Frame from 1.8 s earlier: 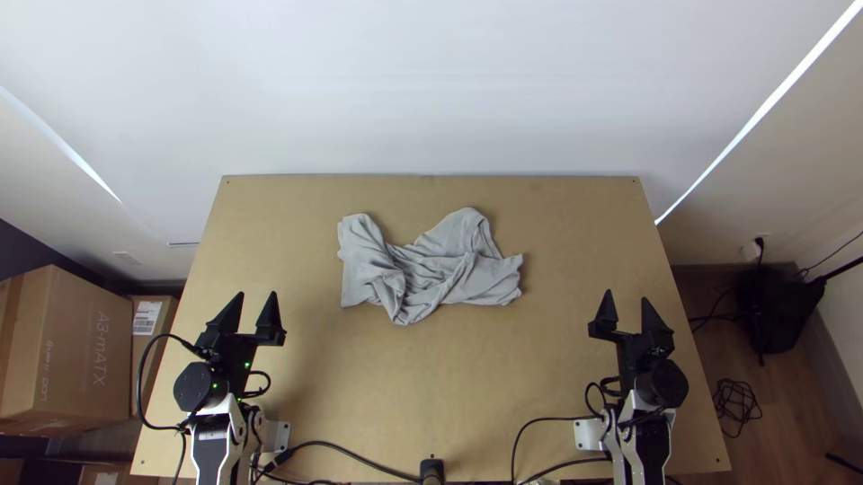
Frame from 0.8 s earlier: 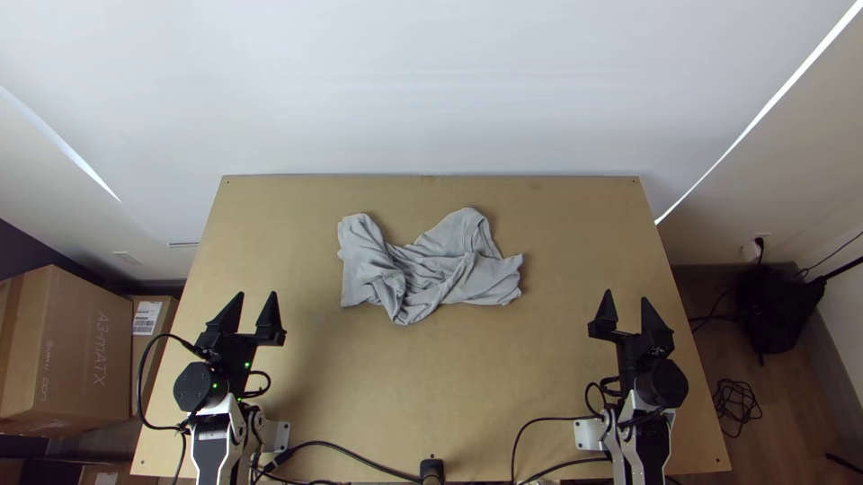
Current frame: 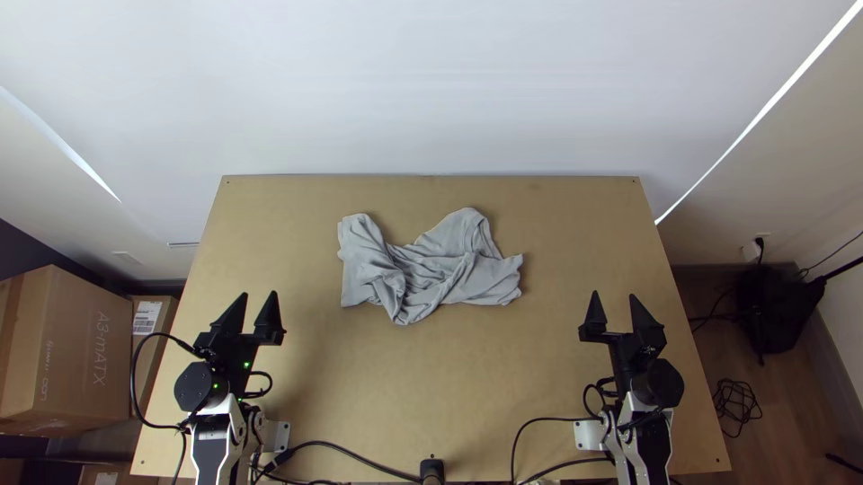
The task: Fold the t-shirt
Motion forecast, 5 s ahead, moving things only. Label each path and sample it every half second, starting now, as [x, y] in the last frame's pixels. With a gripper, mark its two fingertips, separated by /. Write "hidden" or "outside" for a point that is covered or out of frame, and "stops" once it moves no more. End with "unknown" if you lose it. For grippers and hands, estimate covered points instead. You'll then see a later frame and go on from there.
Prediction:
gray t-shirt: [426, 268] [426, 268] [426, 268] [426, 268] [426, 268] [426, 268] [426, 268] [426, 268] [421, 267] [409, 264] [400, 264]
robot's left gripper: [250, 294]/[282, 293] [240, 293]/[275, 292] [220, 250]/[258, 251] [264, 225]/[300, 223] [323, 263]/[355, 261] [346, 264]/[376, 263] [359, 273]/[388, 275] [352, 282]/[381, 284] [309, 240]/[342, 237] [259, 235]/[295, 227] [231, 247]/[264, 233]
robot's right gripper: [593, 290]/[632, 294] [594, 288]/[634, 291] [615, 246]/[661, 246] [601, 221]/[644, 224] [595, 231]/[632, 242] [599, 233]/[633, 250] [602, 233]/[635, 252] [593, 247]/[625, 269] [560, 255]/[586, 280] [519, 268]/[547, 290] [504, 289]/[535, 307]

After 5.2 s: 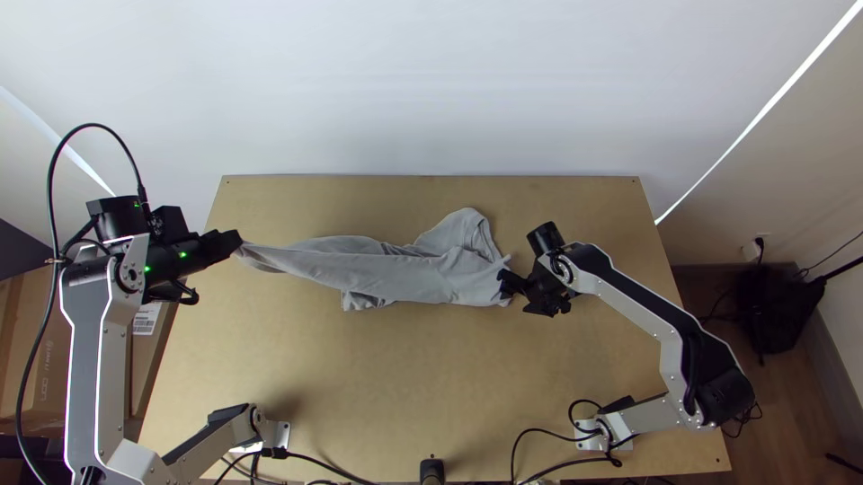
gray t-shirt: [398, 265] [394, 266] [390, 267] [386, 264] [391, 215] [408, 144] [427, 185] [423, 301] [417, 344] [426, 334] [431, 304]
robot's left gripper: [228, 250]/[261, 235] [216, 255]/[248, 239] [215, 259]/[247, 243] [204, 251]/[237, 236] [180, 180]/[218, 168] [115, 62]/[165, 50] outside outside/[4, 159] [207, 240]/[241, 226] [260, 235]/[288, 224] [273, 201]/[300, 191]
robot's right gripper: [495, 294]/[527, 310] [486, 285]/[517, 300] [483, 285]/[515, 298] [496, 250]/[531, 261] [549, 143]/[590, 153] outside/[699, 10] outside outside [557, 235]/[593, 235] [542, 222]/[573, 228] [541, 191]/[569, 200]

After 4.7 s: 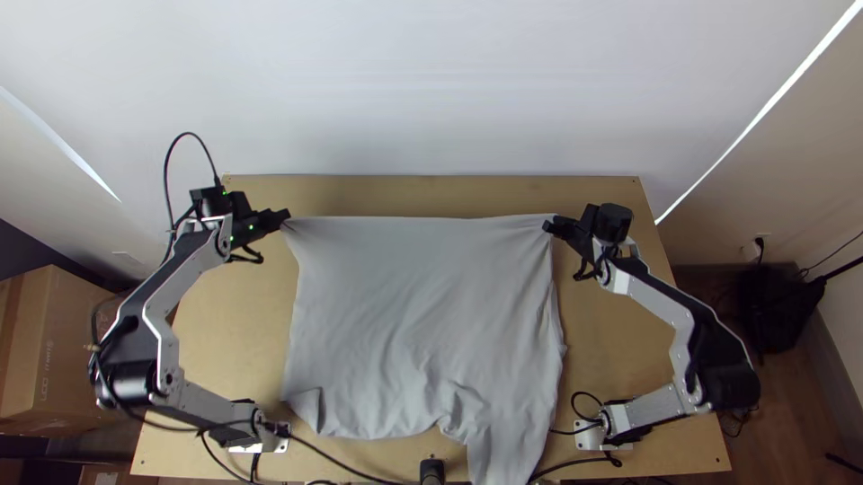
gray t-shirt: [430, 326] [431, 290] [430, 283] stops
robot's left gripper: [268, 224]/[296, 213] [278, 188]/[305, 179] [271, 163]/[299, 154] [256, 169]/[287, 156] [218, 166]/[254, 153] [219, 187]/[256, 175] [218, 191]/[255, 180] [228, 200]/[265, 191] [270, 240]/[307, 248] [292, 313]/[323, 334] [308, 323]/[337, 343]
robot's right gripper: [542, 210]/[571, 219] [539, 180]/[566, 189] [554, 162]/[582, 175] [574, 182]/[603, 202] [575, 282]/[605, 302] [545, 325]/[577, 339] [533, 328]/[564, 340] [524, 333]/[553, 344] stops

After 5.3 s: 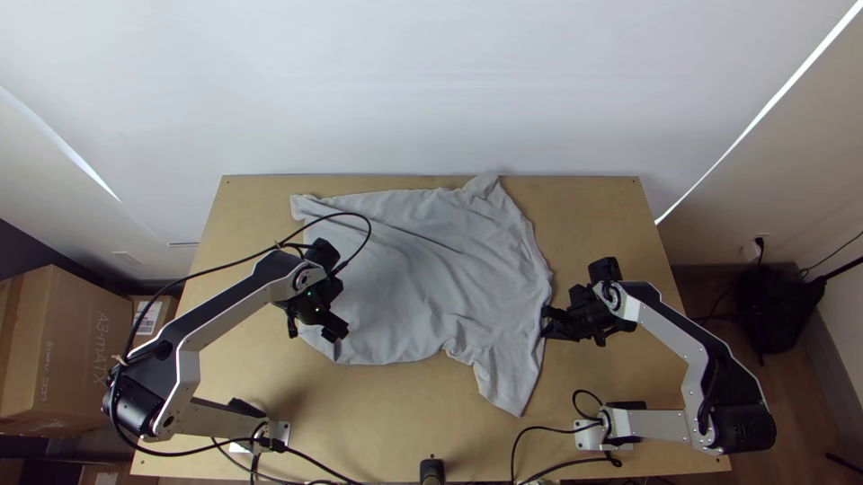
gray t-shirt: [426, 282] [426, 282] [431, 270] [425, 226] [411, 157] [436, 181] [457, 300] [427, 356] [431, 365] [431, 341] [430, 304]
robot's left gripper: [312, 324]/[340, 343] [313, 331]/[340, 350] [297, 306]/[329, 318] [259, 231]/[299, 230] [174, 101]/[224, 94] [23, 49]/[86, 27] outside [216, 249]/[255, 239] [263, 256]/[294, 245] [277, 231]/[306, 220] [289, 199]/[316, 189]
robot's right gripper: [528, 328]/[556, 339] [528, 328]/[556, 339] [542, 308]/[570, 321] [568, 220]/[598, 229] [608, 88]/[645, 97] [749, 20]/[797, 27] outside [587, 228]/[615, 233] [547, 247]/[573, 257] [536, 222]/[560, 235] [532, 191]/[555, 204]

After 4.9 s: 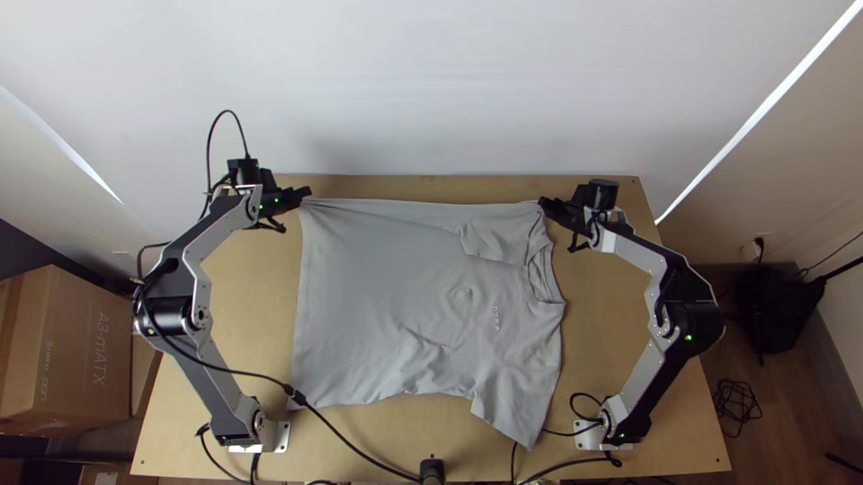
gray t-shirt: [430, 309] [430, 288] [430, 290] [430, 296] stops
robot's left gripper: [286, 204]/[314, 194] [294, 189]/[321, 178] [296, 202]/[323, 191] [293, 209]/[320, 198] [296, 220]/[323, 209] [299, 240]/[326, 228] [291, 246]/[320, 234] [272, 245]/[303, 234] [263, 251]/[296, 240] stops
robot's right gripper: [532, 196]/[556, 209] [530, 179]/[553, 193] [531, 182]/[554, 197] [536, 188]/[561, 203] [536, 211]/[561, 226] [535, 227]/[561, 242] [550, 236]/[576, 252] [563, 290]/[594, 305] [546, 351]/[578, 362] [531, 368]/[564, 374] [519, 386]/[552, 391]

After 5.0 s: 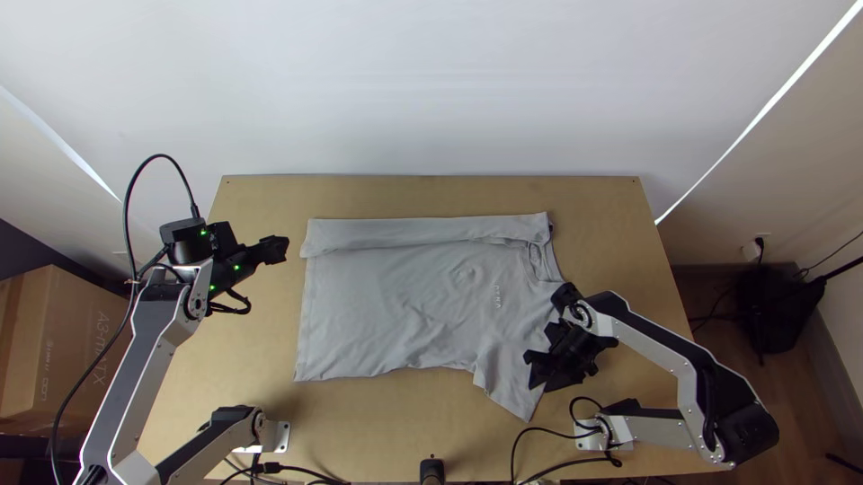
gray t-shirt: [430, 302] [430, 302] [430, 302] [430, 302] [431, 301] [431, 298] [431, 291] [431, 273] [430, 261] [430, 258] [430, 254]
robot's left gripper: [262, 250]/[295, 240] [267, 302]/[302, 311] [269, 360]/[296, 385] [284, 373]/[309, 398] [289, 369]/[314, 393] [285, 356]/[309, 379] [278, 337]/[304, 359] [283, 292]/[311, 311] [289, 251]/[316, 267] [296, 225]/[322, 238] [300, 225]/[327, 233]
robot's right gripper: [519, 386]/[552, 391] [517, 390]/[550, 392] [532, 383]/[532, 383] [533, 384]/[533, 384] [517, 382]/[550, 384] [552, 353]/[552, 353] [559, 338]/[563, 339] [556, 299]/[559, 300] [547, 256]/[547, 256] [538, 226]/[538, 226] [519, 212]/[543, 222]

